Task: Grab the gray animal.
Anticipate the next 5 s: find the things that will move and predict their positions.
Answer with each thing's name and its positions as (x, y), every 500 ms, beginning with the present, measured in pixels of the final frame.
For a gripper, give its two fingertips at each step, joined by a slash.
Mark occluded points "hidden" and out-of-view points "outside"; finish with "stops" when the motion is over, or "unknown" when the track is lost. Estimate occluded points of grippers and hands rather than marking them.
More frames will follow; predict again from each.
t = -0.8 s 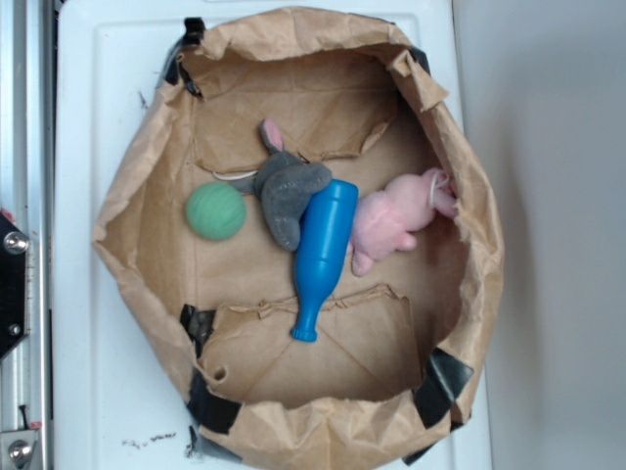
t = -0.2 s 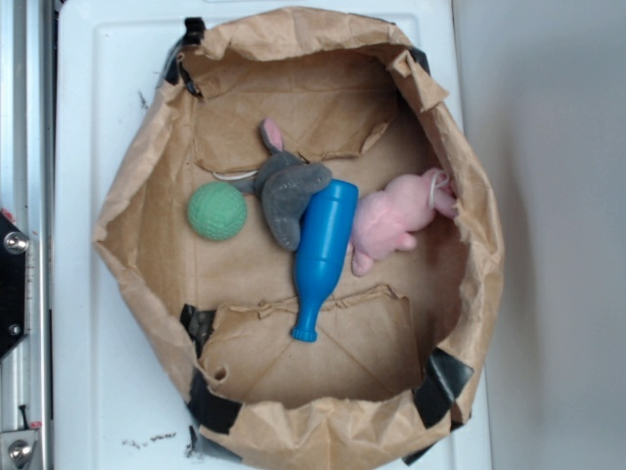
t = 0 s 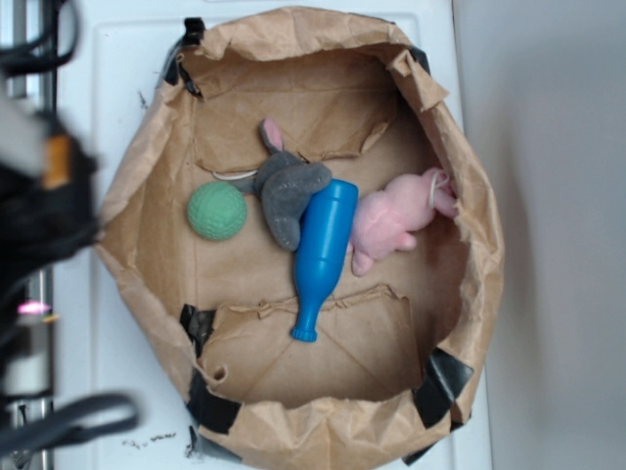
black robot gripper: (5, 171)/(73, 186) (214, 163)/(310, 190) (272, 142)/(372, 171) (283, 144)/(382, 171) (283, 165)/(368, 190) (285, 180)/(351, 200) (282, 162)/(352, 180) (278, 137)/(357, 156) (274, 113)/(362, 132) (282, 136)/(368, 159) (276, 188)/(358, 210)

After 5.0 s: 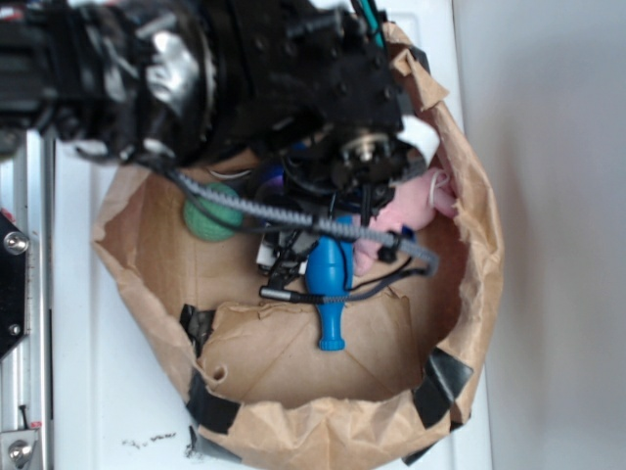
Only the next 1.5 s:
gray plush bunny: (285, 198) hidden hidden (251, 209)
blue plastic bottle: (329, 260) (329, 265) (338, 273) (346, 274)
green ball: (213, 211) (213, 211) (213, 211) (201, 219)
black robot gripper: (276, 188)/(358, 210) (275, 210)/(354, 231) (274, 214)/(347, 234) (268, 216)/(322, 233)

